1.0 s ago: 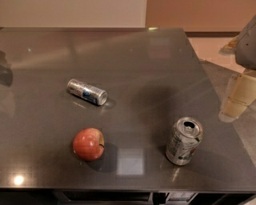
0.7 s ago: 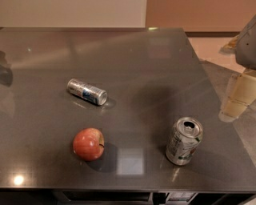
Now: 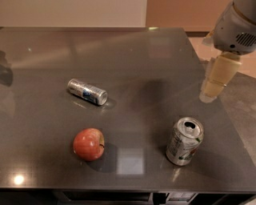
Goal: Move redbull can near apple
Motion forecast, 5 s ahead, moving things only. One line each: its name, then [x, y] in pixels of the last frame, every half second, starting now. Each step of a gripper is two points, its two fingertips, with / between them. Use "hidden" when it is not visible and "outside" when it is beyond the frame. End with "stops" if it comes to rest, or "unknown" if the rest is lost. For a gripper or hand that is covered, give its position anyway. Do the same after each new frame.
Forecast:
silver and blue Red Bull can: [87, 92] [87, 92] [87, 92] [87, 92] [87, 92] [87, 92] [87, 92] [87, 92] [87, 92] [88, 89] [89, 86]
robot gripper: [206, 100]/[204, 90] [178, 92]/[177, 82] [154, 92]/[154, 81] [133, 97]/[134, 84] [113, 101]/[116, 86] [98, 103]/[103, 86] [91, 106]/[98, 85] [84, 108]/[92, 84] [86, 107]/[92, 86] [92, 101]/[96, 85] [97, 95]/[99, 84]

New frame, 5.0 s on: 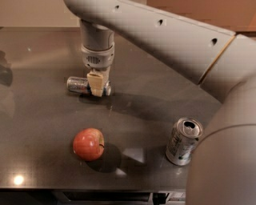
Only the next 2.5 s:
silver and blue Red Bull can: [89, 86] [90, 93] [93, 105] [96, 114] [97, 117] [97, 116]
robot gripper: [97, 95]/[99, 84] [103, 101]/[103, 90] [109, 111]/[106, 99] [112, 118]/[108, 107] [114, 121]/[109, 109] [113, 120]/[109, 109]

